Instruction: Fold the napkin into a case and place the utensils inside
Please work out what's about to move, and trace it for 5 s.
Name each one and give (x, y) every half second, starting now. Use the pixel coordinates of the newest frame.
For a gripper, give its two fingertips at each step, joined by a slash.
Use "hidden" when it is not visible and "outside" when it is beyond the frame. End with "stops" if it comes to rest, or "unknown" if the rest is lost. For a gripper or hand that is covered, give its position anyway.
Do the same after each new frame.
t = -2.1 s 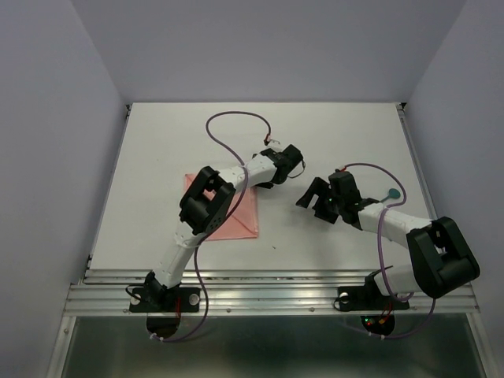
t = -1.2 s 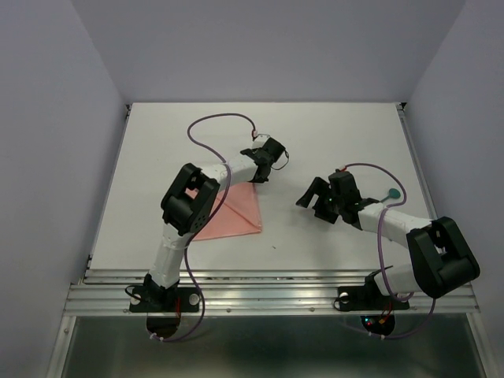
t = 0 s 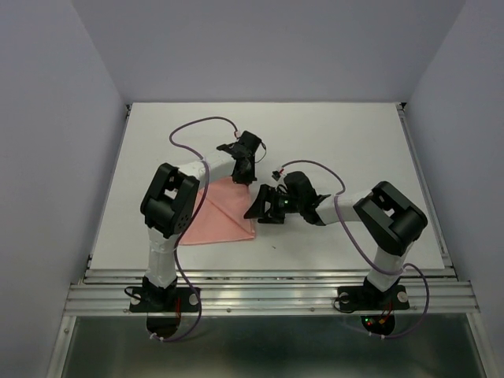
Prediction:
pink cloth napkin: (213, 211) (214, 209) (216, 205) (227, 192) (254, 165) (283, 142) (277, 141) (279, 149) (294, 153) (332, 157) (307, 183)
robot's left gripper: (248, 183)/(248, 183) (245, 177)/(245, 177) (245, 177)/(245, 177) (248, 158)/(248, 158) (265, 130)/(265, 130) (271, 99)/(271, 99) (266, 103)/(266, 103) (256, 101)/(256, 101) (295, 108)/(295, 108) (322, 116)/(322, 116) (279, 155)/(279, 155)
robot's right gripper: (244, 217)/(257, 221) (244, 224)/(251, 226) (250, 226)/(250, 226) (256, 207)/(256, 207) (280, 177)/(280, 177) (307, 129)/(307, 129) (295, 130)/(295, 130) (281, 153)/(281, 153) (320, 151)/(320, 151) (352, 154)/(352, 154) (305, 193)/(305, 193)

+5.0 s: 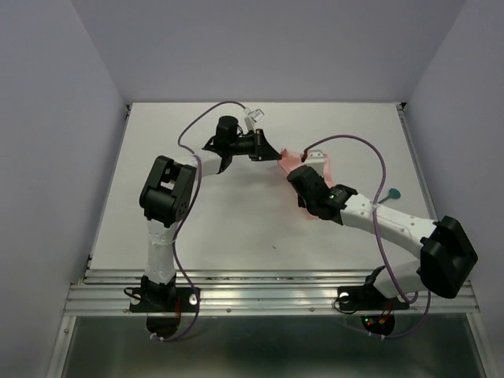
pink cloth napkin: (309, 183) (295, 184) (289, 186) (286, 187) (281, 190) (280, 191) (279, 191) (279, 191) (278, 191) (276, 192) (273, 193)
robot's left gripper: (281, 156)/(281, 156) (263, 161)/(263, 161) (249, 169)/(254, 168) (234, 165)/(242, 163) (224, 169)/(235, 164) (227, 169)/(227, 169) (233, 179)/(233, 179) (234, 176)/(234, 176) stops
robot's right gripper: (307, 193)/(307, 193) (284, 207)/(284, 207) (278, 212)/(278, 212) (277, 214)/(277, 214) (255, 218)/(268, 213) (254, 193)/(266, 190) (245, 186)/(255, 184) (243, 184)/(248, 183) (245, 182)/(245, 182) (243, 182)/(243, 182) (237, 181)/(237, 181)

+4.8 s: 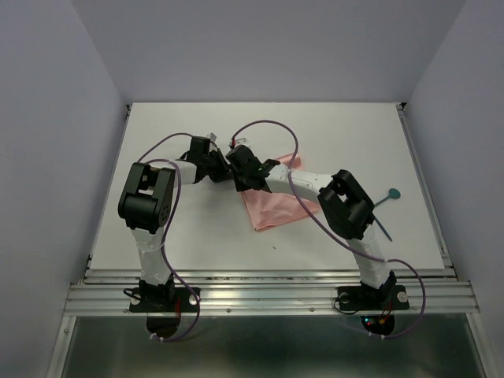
pink cloth napkin: (276, 192) (270, 194) (270, 194) (270, 194) (270, 194) (266, 193) stops
robot's left gripper: (236, 175)/(236, 175) (236, 175)/(236, 175) (225, 175)/(228, 174) (219, 172)/(229, 167) (231, 179)/(243, 174) (233, 177)/(233, 177) (231, 177)/(231, 177) (233, 175)/(233, 175) (223, 170)/(236, 167) (238, 194)/(238, 194) (245, 218)/(245, 218)
robot's right gripper: (240, 183)/(240, 183) (234, 179)/(234, 179) (232, 181)/(236, 180) (266, 166)/(272, 165) (291, 189)/(298, 189) (291, 200)/(306, 200) (290, 212)/(303, 212) (287, 216)/(297, 216) (293, 195)/(308, 196) (288, 183)/(288, 183) (287, 183)/(287, 183)

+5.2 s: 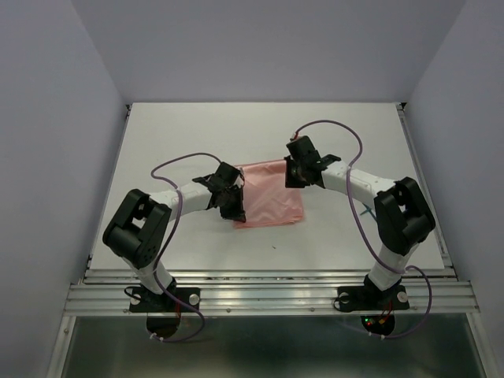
robot's left gripper: (245, 219)/(245, 219) (240, 212)/(240, 212) (239, 221)/(239, 221) (242, 205)/(242, 205) (268, 170)/(268, 170) (273, 171)/(273, 171) (275, 167)/(275, 167) (273, 169)/(273, 169) (274, 169)/(274, 169) (270, 169)/(270, 169) (264, 166)/(264, 166)
robot's right gripper: (287, 184)/(287, 184) (287, 184)/(287, 184) (286, 181)/(286, 181) (289, 167)/(289, 167) (292, 161)/(292, 161) (292, 165)/(292, 165) (290, 156)/(297, 157) (286, 163)/(297, 164) (282, 163)/(285, 163) (283, 164)/(283, 164) (280, 161)/(288, 163)

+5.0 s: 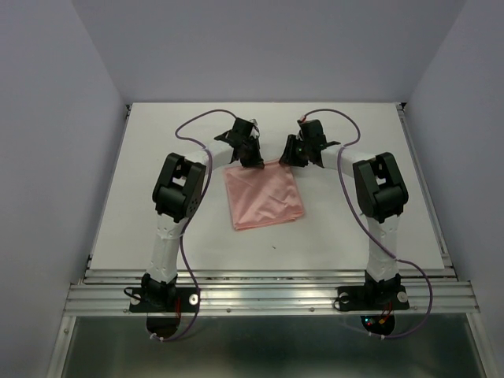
pink cloth napkin: (262, 195) (262, 194) (262, 194) (261, 194) (260, 195) (258, 195) (256, 196) (256, 199) stops
robot's left gripper: (264, 166)/(264, 166) (265, 166)/(265, 166) (265, 166)/(265, 166) (266, 166)/(266, 166) (267, 166)/(267, 166) (267, 166)/(267, 166) (266, 166)/(266, 166) (259, 170)/(259, 170) (251, 173)/(251, 173) stops
robot's right gripper: (280, 161)/(287, 163) (282, 162)/(285, 163) (282, 162)/(282, 162) (270, 161)/(270, 161) (265, 163)/(265, 163) (266, 162)/(266, 162) (267, 162)/(267, 162) (264, 164)/(264, 164) stops

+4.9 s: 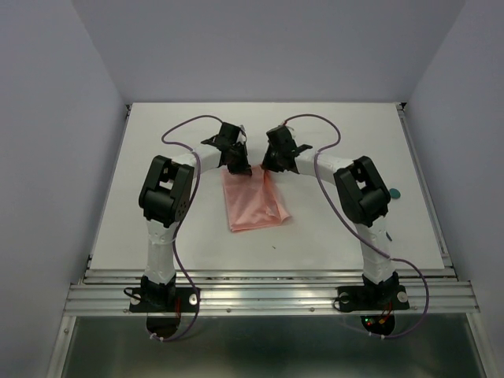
robot's left gripper: (251, 173)/(251, 173) (251, 173)/(251, 173) (246, 173)/(246, 173) (253, 183)/(256, 182) (271, 186)/(276, 185) (280, 183)/(281, 182) (279, 199)/(279, 199) (278, 203)/(278, 203) (276, 206)/(276, 206) stops
robot's right gripper: (263, 166)/(263, 166) (261, 168)/(261, 168) (262, 164)/(262, 164) (262, 163)/(262, 163) (262, 163)/(262, 163) (264, 161)/(264, 161) (263, 162)/(263, 162) (265, 163)/(265, 163) (268, 160)/(273, 161) (282, 166)/(289, 168) (278, 161)/(283, 164)

